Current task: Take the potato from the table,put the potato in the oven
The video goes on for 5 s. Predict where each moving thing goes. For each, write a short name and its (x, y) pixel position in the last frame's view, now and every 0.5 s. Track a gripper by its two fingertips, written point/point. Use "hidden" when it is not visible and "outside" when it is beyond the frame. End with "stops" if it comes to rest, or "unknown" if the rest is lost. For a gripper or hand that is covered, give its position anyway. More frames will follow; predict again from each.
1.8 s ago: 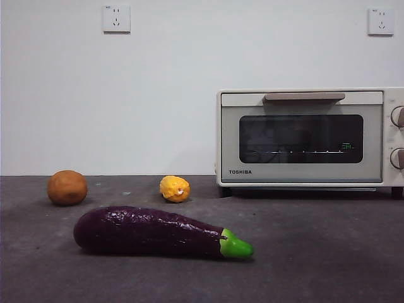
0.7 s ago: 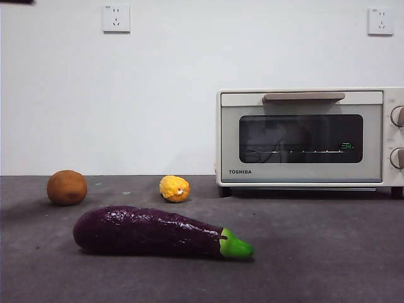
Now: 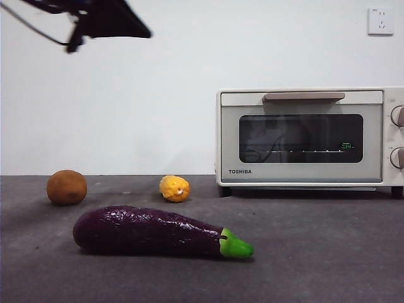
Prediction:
oven door with glass window: (302, 137) (302, 137) (302, 137) (302, 137) (302, 137) (302, 137) (302, 137) (303, 137) (307, 140) (312, 149) (314, 155)
left gripper: (150, 37)/(151, 34) (214, 26)/(215, 23) (259, 37)/(260, 34) (282, 67)/(284, 64) (287, 87)/(290, 85) (286, 92)/(289, 90) (286, 93)/(288, 91) (292, 94)/(295, 92) (311, 103)/(314, 100) (320, 128)/(324, 126) (320, 146)/(324, 144)

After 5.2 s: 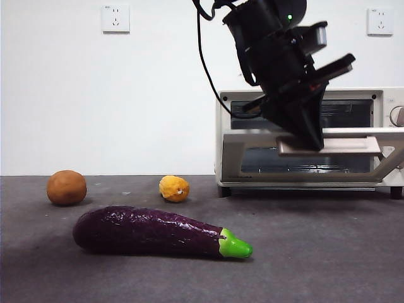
oven door with glass window: (315, 157) (318, 189) stops
left gripper: (318, 150)/(323, 148) (308, 169)/(313, 167) (323, 168)/(328, 165) (303, 96)/(308, 94) (259, 3)/(264, 1) outside outside outside outside outside outside
right gripper: outside outside outside outside outside outside outside outside outside (54, 67)/(109, 86) (35, 124)/(93, 137)

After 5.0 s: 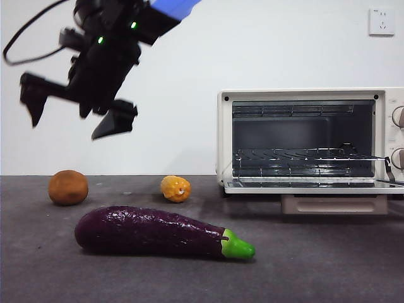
brown potato: (67, 187) (67, 187) (66, 187) (63, 186) (58, 188) (66, 183) (115, 75) hidden hidden hidden hidden
right gripper: (34, 127)/(92, 139) (30, 152)/(90, 160) (27, 175)/(87, 183) (24, 182)/(83, 189) (41, 186)/(76, 189) (48, 178)/(85, 181) (98, 70)/(133, 69) outside outside outside outside

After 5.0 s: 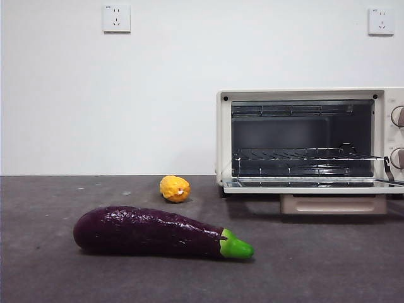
brown potato: hidden hidden (383, 29) (349, 75) (304, 118) (286, 135) (284, 140) stops
left gripper: outside outside outside outside outside outside outside outside (145, 55)/(150, 52) (167, 121)/(170, 118) (186, 168)/(189, 164)
right gripper: outside outside (372, 15)/(403, 24) (335, 65)/(376, 70) (291, 113)/(328, 114) (273, 131)/(305, 132) (272, 121)/(317, 126) (287, 96)/(342, 101) outside outside outside

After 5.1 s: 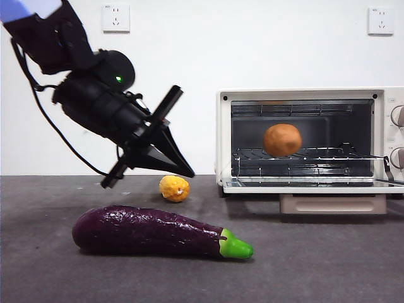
brown potato: (283, 140) (283, 140) (283, 140) (283, 140) (283, 140) (282, 138) (279, 132) (273, 136) stops
oven door with glass window: (318, 186) (318, 186) (318, 186) (318, 186) (318, 185) (318, 177) (313, 150) (302, 137) stops
left gripper: (191, 177)/(194, 174) (205, 188)/(207, 186) (221, 206)/(223, 203) (226, 206)/(229, 203) (230, 205)/(233, 202) (232, 190)/(234, 187) (243, 156)/(245, 154) (257, 112)/(258, 109) (259, 81)/(260, 78) (250, 23)/(251, 20) outside

